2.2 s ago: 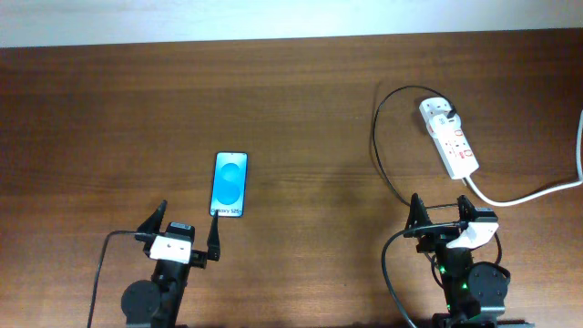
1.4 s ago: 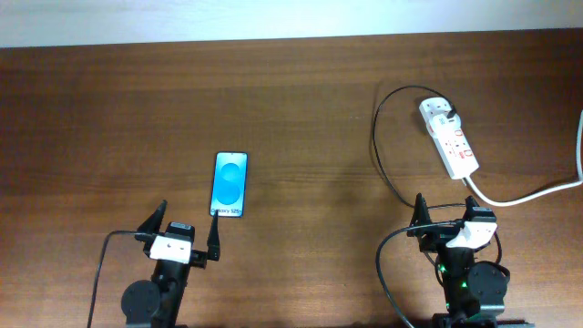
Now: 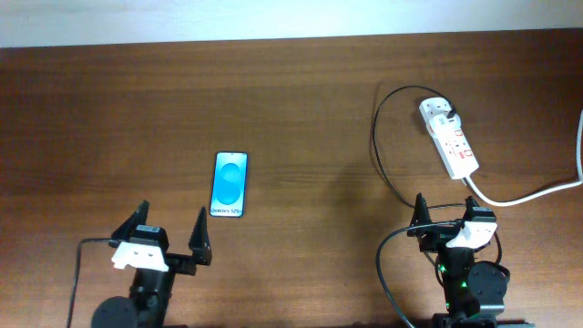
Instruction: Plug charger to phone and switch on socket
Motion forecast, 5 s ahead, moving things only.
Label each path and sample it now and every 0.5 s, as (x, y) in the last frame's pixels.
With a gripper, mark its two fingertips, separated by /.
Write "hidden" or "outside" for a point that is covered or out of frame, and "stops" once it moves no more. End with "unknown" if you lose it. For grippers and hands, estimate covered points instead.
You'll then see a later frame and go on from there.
robot's left gripper: (149, 202)/(203, 208) (128, 173)/(189, 179) (139, 174)/(196, 180) (136, 148)/(193, 149) (173, 128)/(225, 134) (191, 159)/(235, 160) (206, 171)/(247, 177) (209, 182)/(249, 185) (210, 184)/(250, 187) (210, 181)/(249, 183) (215, 181)/(244, 183)

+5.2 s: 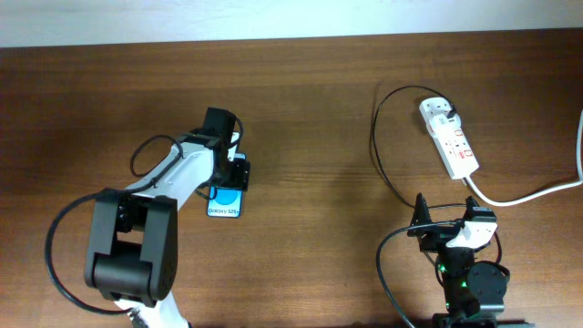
blue-screen Galaxy phone: (227, 185) (232, 172) (224, 168) (222, 172) (245, 181) (269, 192) (273, 186) (278, 181) (286, 183) (293, 187) (292, 189)
robot's left gripper: (215, 181)/(244, 183) (220, 171)/(250, 172) (211, 160)/(246, 155) (206, 173)/(239, 155) (231, 186)/(261, 164) (258, 198)/(285, 175) (263, 190)/(287, 164) (264, 188)/(287, 160) (267, 188)/(290, 161) (278, 192)/(302, 165) (276, 194)/(301, 167)
robot's right gripper: (421, 195)/(468, 198) (421, 195)/(468, 198) (421, 195)/(468, 198) (403, 198)/(441, 196) (355, 280)/(354, 261) (359, 244)/(366, 238) (348, 219)/(366, 217) (301, 201)/(323, 191) (293, 187)/(303, 184) (292, 191)/(297, 190) (295, 193)/(295, 193)

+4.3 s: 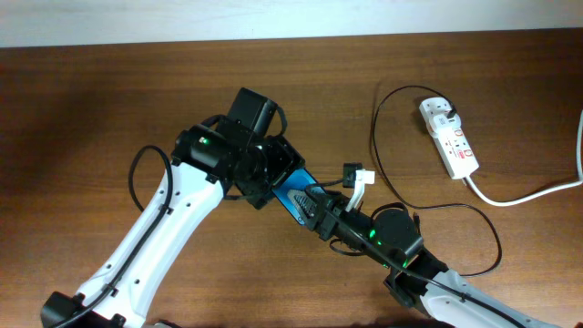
blue-screen Galaxy phone: (293, 186) (292, 188) (291, 188) (289, 187) (283, 197) (278, 205) (284, 202) (276, 195) (259, 194) (248, 207) (258, 207)
robot's left gripper: (277, 191)/(301, 164) (276, 194)/(301, 167) (277, 193)/(312, 159) (188, 197)/(233, 171) (137, 297)/(169, 259) (234, 231)/(238, 203) (263, 200)/(267, 180) (273, 188)/(274, 186) (248, 176)/(248, 175) (243, 190)/(244, 189) (259, 191)/(260, 191)
robot's right gripper: (290, 191)/(298, 189) (295, 193)/(295, 193) (296, 191)/(296, 191) (297, 194)/(297, 194) (289, 209)/(289, 210) (288, 210)/(288, 211) (289, 207)/(289, 207) (290, 205)/(290, 207) (289, 194)/(290, 223) (305, 208)/(333, 215) (386, 195)/(434, 204)

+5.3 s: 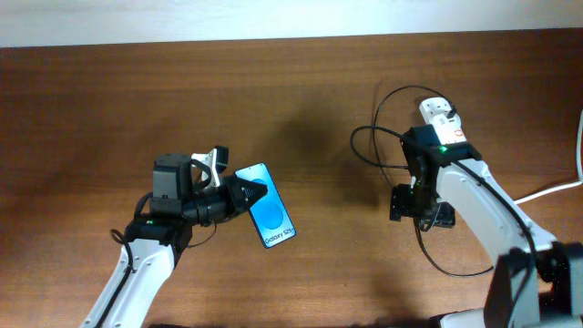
blue-screen Galaxy phone: (265, 205) (265, 205) (265, 205) (266, 200) (269, 190) (271, 180) stops
black charger cable plug: (416, 221) hidden hidden hidden hidden (304, 235) (302, 233) (296, 228) stops
robot's left gripper: (265, 188)/(265, 188) (265, 188)/(265, 188) (265, 188)/(265, 188) (265, 188)/(266, 188) (277, 161)/(278, 161) (273, 154)/(273, 153) (274, 159)/(275, 159) stops
robot's right gripper: (401, 218)/(434, 222) (386, 226)/(416, 231) (378, 219)/(390, 221) (371, 218)/(371, 218) (334, 236)/(334, 236) (313, 244)/(313, 244) (307, 241)/(307, 241) (300, 239)/(300, 239) stops

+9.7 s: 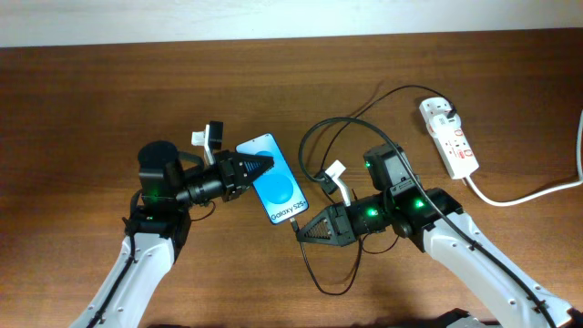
blue-screen Galaxy phone: (271, 179) (271, 179) (271, 179) (270, 177) (261, 168) (266, 167) (271, 166) (274, 166) (274, 168) (273, 178) (270, 195)
black charger cable plug: (294, 225) (294, 225) (294, 225) (291, 222) (285, 213) (288, 213) (290, 212) (291, 214) (288, 217) (284, 227) (277, 240)
robot's left gripper: (273, 162)/(273, 161) (273, 162)/(273, 161) (273, 162)/(273, 161) (272, 160)/(272, 160) (263, 151)/(263, 151) (266, 148)/(266, 148) (271, 150)/(272, 150) (278, 149)/(278, 149) (279, 152)/(280, 151) (279, 154)/(280, 154) (266, 179)/(267, 179)
robot's right gripper: (298, 237)/(298, 237) (298, 237)/(298, 237) (298, 236)/(298, 236) (295, 231)/(295, 231) (292, 228)/(294, 227) (291, 222)/(294, 219) (293, 220)/(293, 220) (291, 221)/(291, 221) (289, 223)/(289, 223) (290, 217)/(292, 216) (311, 230)/(325, 229)

